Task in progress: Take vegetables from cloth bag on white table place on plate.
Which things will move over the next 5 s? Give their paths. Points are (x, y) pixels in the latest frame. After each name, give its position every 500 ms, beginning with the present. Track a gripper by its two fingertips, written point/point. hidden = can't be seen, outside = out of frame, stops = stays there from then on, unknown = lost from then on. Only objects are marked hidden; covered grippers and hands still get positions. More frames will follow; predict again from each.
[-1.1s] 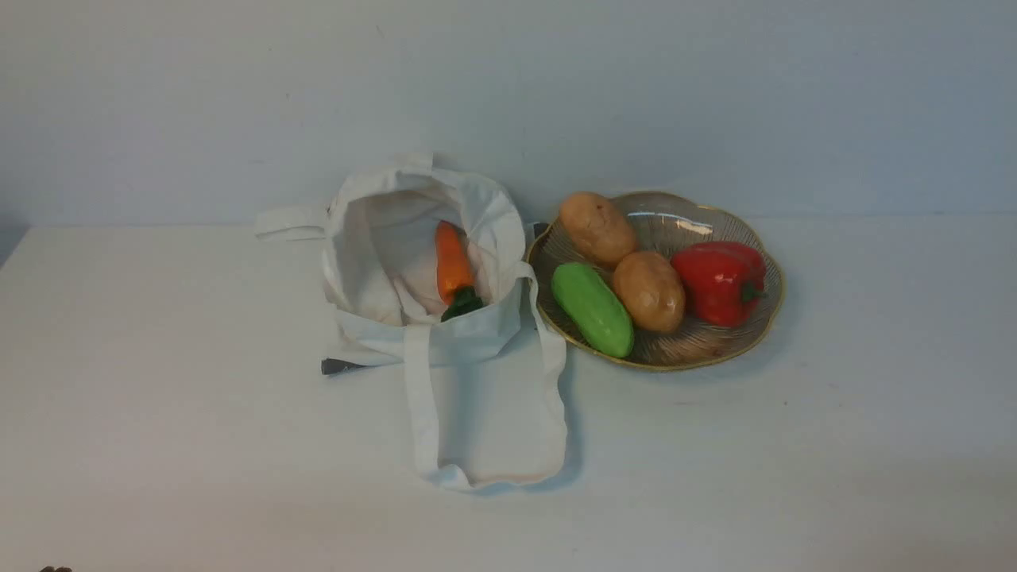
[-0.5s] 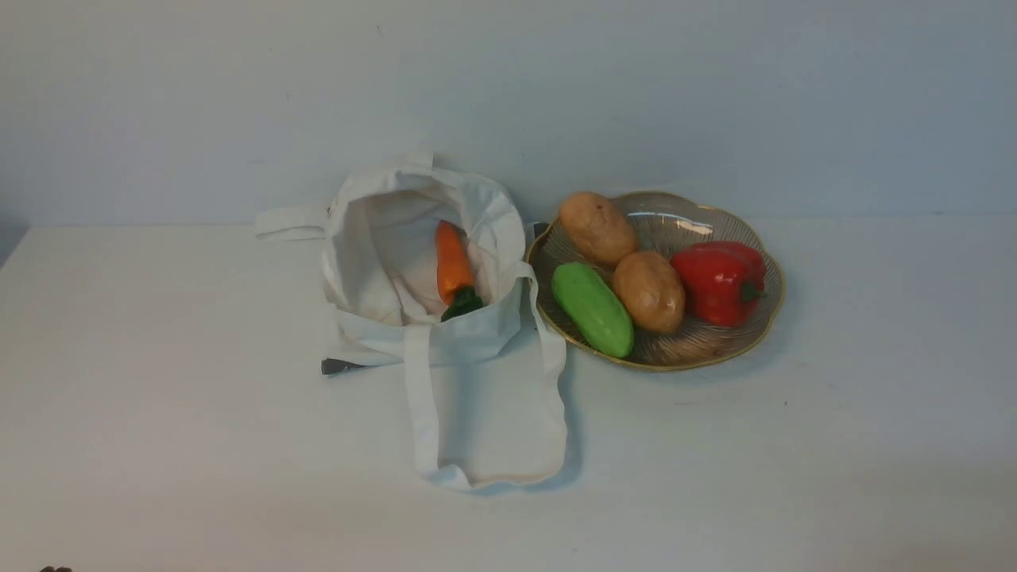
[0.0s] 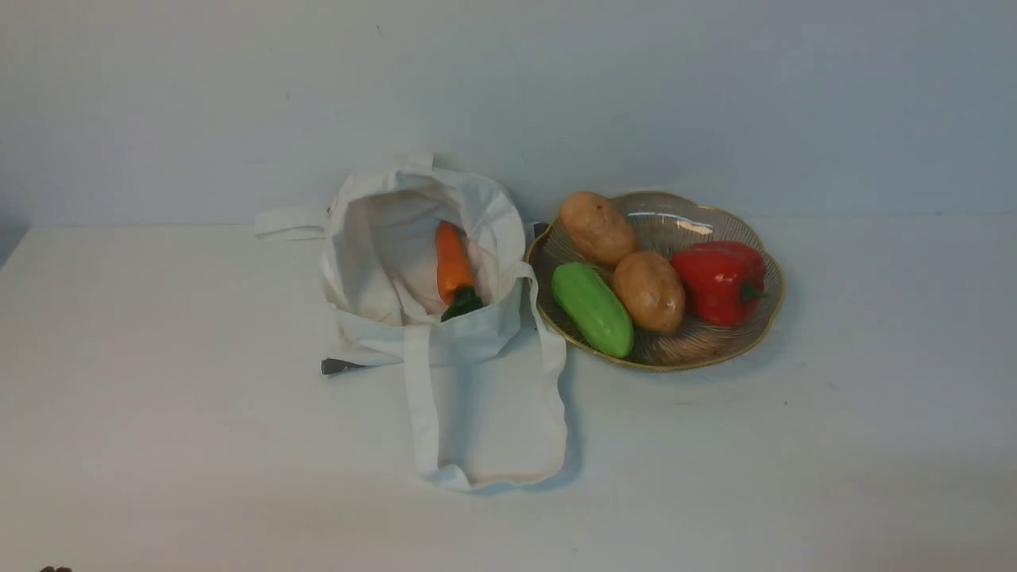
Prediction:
orange carrot with green leaves: (456, 272) (456, 272) (456, 272) (456, 272) (456, 272) (456, 272) (445, 279) (452, 238) (487, 226) (543, 250) (613, 248)
white cloth bag: (426, 283) (426, 283) (426, 283) (426, 283) (426, 283) (426, 283) (424, 285) (432, 275) (443, 265) stops
robot's left gripper: outside outside (135, 528)/(135, 528) (234, 459)/(236, 458) (377, 282)/(418, 272) (424, 269)/(466, 260) (434, 295)/(472, 288) (389, 229)/(425, 229) (528, 233)/(568, 239) (457, 296)/(494, 308) (581, 266)/(621, 270)

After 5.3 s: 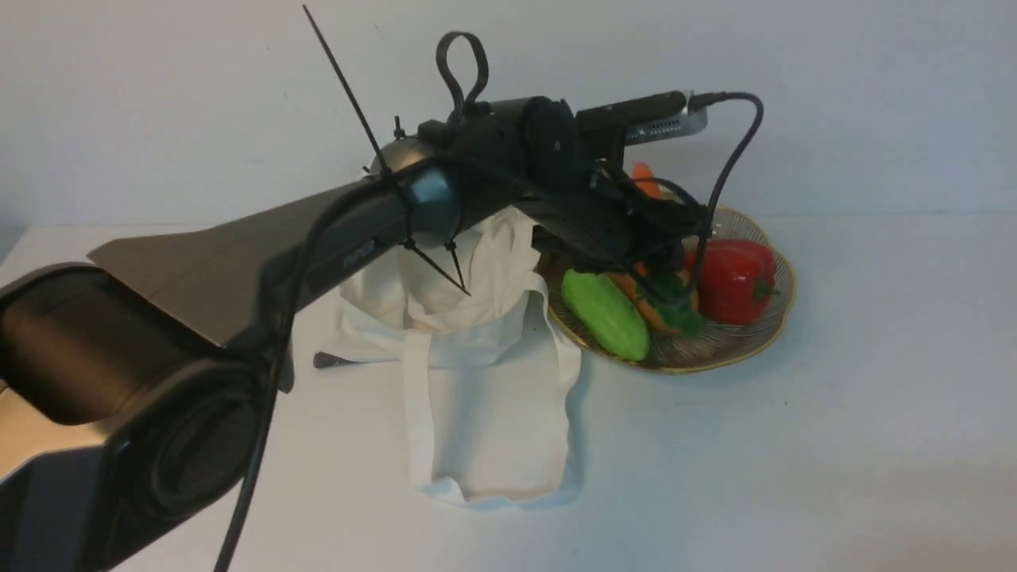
orange carrot with green leaves: (659, 246) (644, 262) (641, 253) (637, 245) stops
robot's left gripper: (644, 265)/(682, 263) (625, 252)/(687, 244) (526, 116)/(583, 111) (144, 13)/(144, 13) (13, 475)/(13, 475) (63, 543)/(63, 543) (85, 551)/(85, 551) outside outside stops

